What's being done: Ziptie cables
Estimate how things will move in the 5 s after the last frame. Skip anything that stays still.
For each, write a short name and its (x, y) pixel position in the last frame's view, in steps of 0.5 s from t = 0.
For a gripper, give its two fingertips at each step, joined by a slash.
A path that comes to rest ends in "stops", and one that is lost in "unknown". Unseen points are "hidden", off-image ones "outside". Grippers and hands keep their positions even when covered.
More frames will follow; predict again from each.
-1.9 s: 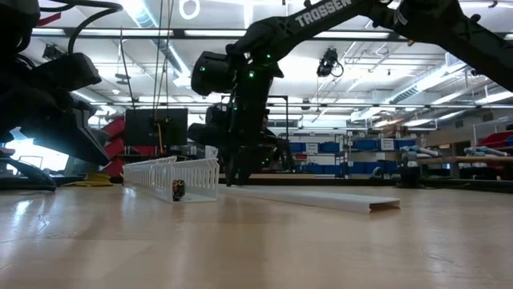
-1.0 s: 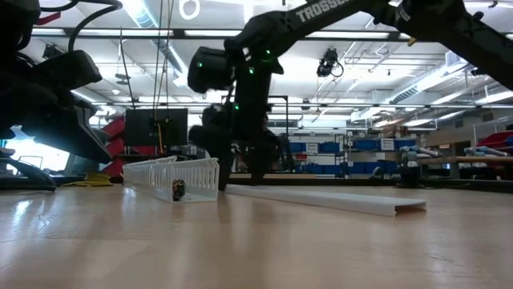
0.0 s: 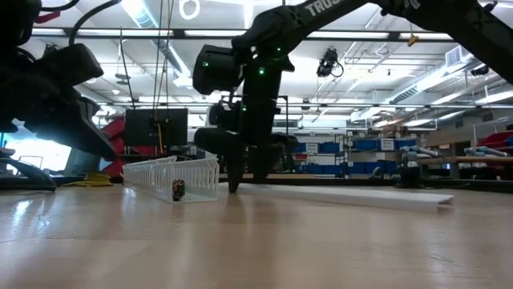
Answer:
white slotted cable duct: (171, 178) (171, 178) (173, 178) (181, 177) stops
long white duct cover: (340, 196) (363, 193) (368, 172) (360, 148) (357, 153) (355, 157) (353, 163) (353, 171) (354, 176) (356, 176) (358, 176)
robot's left gripper: (112, 155)/(112, 155) (112, 174)/(112, 174) (140, 185)/(140, 185) (167, 172)/(167, 172) (168, 171)/(168, 171) (168, 171)/(168, 171) (168, 171)/(168, 171) (168, 171)/(168, 171) (168, 171)/(168, 171) (162, 177)/(162, 177) (169, 159)/(169, 159)
robot's right gripper: (246, 199)/(263, 195) (253, 191)/(271, 185) (256, 157)/(275, 152) (246, 125)/(268, 125) (231, 141)/(256, 145) (229, 145)/(254, 150) (236, 158)/(263, 163) (235, 165)/(262, 170) (232, 161)/(261, 167) (234, 162)/(264, 167) (253, 164)/(281, 166)

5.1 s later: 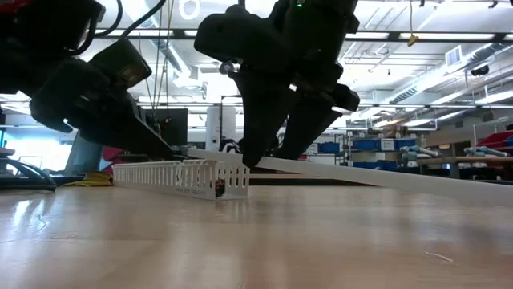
long white duct cover: (358, 176) (359, 173) (363, 166) (368, 160) (371, 159) (372, 159) (372, 157) (376, 157) stops
robot's left gripper: (172, 156)/(171, 156) (161, 153)/(140, 150) (181, 140)/(161, 147) (200, 108)/(179, 108) (208, 143)/(188, 145) (233, 133)/(219, 139) (231, 129)/(218, 131) (225, 136)/(207, 136) (223, 138)/(195, 138) (227, 161)/(195, 161) (233, 162)/(203, 165)
robot's right gripper: (253, 163)/(281, 165) (256, 161)/(283, 162) (269, 156)/(296, 155) (274, 149)/(304, 148) (280, 149)/(310, 149) (281, 149)/(312, 149) (286, 148)/(316, 149) (294, 149)/(324, 149) (299, 149)/(328, 148) stops

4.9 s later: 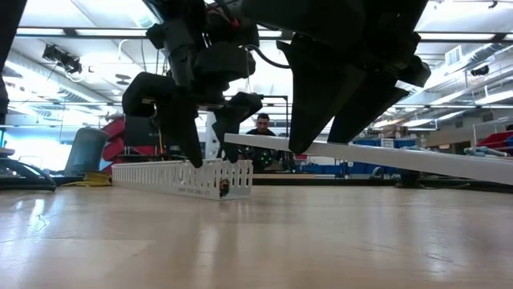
long white duct cover: (378, 157) (379, 157) (379, 157) (378, 163) (376, 171) (374, 173) (373, 169) (372, 165) (371, 167) (370, 172) (370, 177)
robot's left gripper: (234, 162)/(203, 165) (242, 150)/(212, 152) (242, 161)/(211, 164) (241, 170)/(216, 173) (236, 170)/(217, 172) stops
robot's right gripper: (298, 149)/(328, 148) (300, 149)/(329, 148) (300, 150)/(330, 148) (301, 150)/(330, 148) (297, 156)/(325, 155) (284, 190)/(313, 186) (285, 178)/(315, 176) (277, 159)/(306, 157) (277, 167)/(304, 164) (274, 171)/(305, 168) (274, 170)/(304, 166)

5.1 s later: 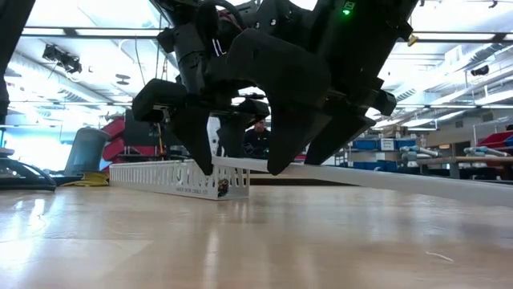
robot's left gripper: (237, 171)/(212, 173) (238, 171)/(210, 174) (237, 163)/(209, 164) (230, 164)/(202, 165) (230, 164)/(202, 163) (232, 164)/(199, 164) (234, 164)/(203, 166) stops
robot's right gripper: (274, 170)/(304, 166) (274, 170)/(304, 166) (274, 170)/(304, 166) (271, 167)/(300, 163) (267, 165)/(297, 161) (267, 165)/(297, 161) (266, 164)/(297, 160) (261, 162)/(292, 160) (261, 165)/(297, 160) (257, 162)/(293, 156) (248, 137)/(283, 133)

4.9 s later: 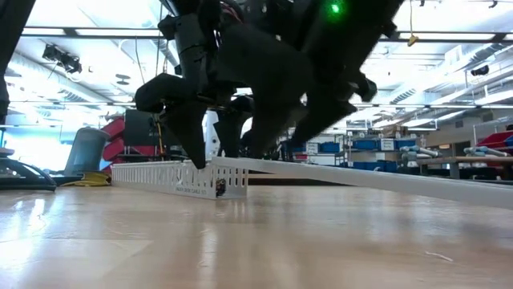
robot's left gripper: (233, 164)/(204, 166) (232, 156)/(205, 157) (220, 148)/(193, 143) (202, 63)/(174, 45) (162, 97)/(136, 77) (190, 76)/(168, 53) (187, 101)/(165, 99) (182, 103)/(162, 100) (188, 124)/(167, 124) (192, 136)/(172, 137) (215, 127)/(189, 128)
robot's right gripper: (255, 152)/(290, 146) (243, 115)/(275, 113) (267, 106)/(279, 105) (308, 98)/(308, 98) (329, 60)/(329, 60) (300, 64)/(300, 64) (282, 80)/(282, 80) (279, 84)/(279, 84) (276, 89)/(276, 89) (274, 95)/(274, 95) (274, 95)/(274, 95)

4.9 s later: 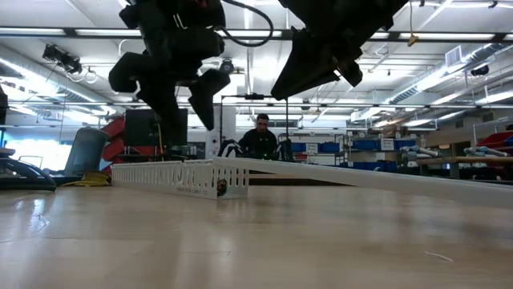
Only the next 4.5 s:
robot's left gripper: (211, 130)/(185, 132) (214, 141)/(185, 142) (224, 144)/(194, 146) (227, 149)/(200, 151) (223, 161)/(195, 163) (227, 161)/(200, 164) (233, 159)/(208, 164) (231, 161)/(206, 165) (232, 164)/(208, 168) (233, 163)/(210, 168)
robot's right gripper: (274, 95)/(274, 95) (275, 109)/(275, 109) (258, 108)/(258, 108) (249, 123)/(249, 123) (240, 132)/(240, 132) (240, 132)/(240, 132) (240, 132)/(240, 132) (240, 132)/(240, 132) (240, 131)/(240, 131) (244, 137)/(244, 137)

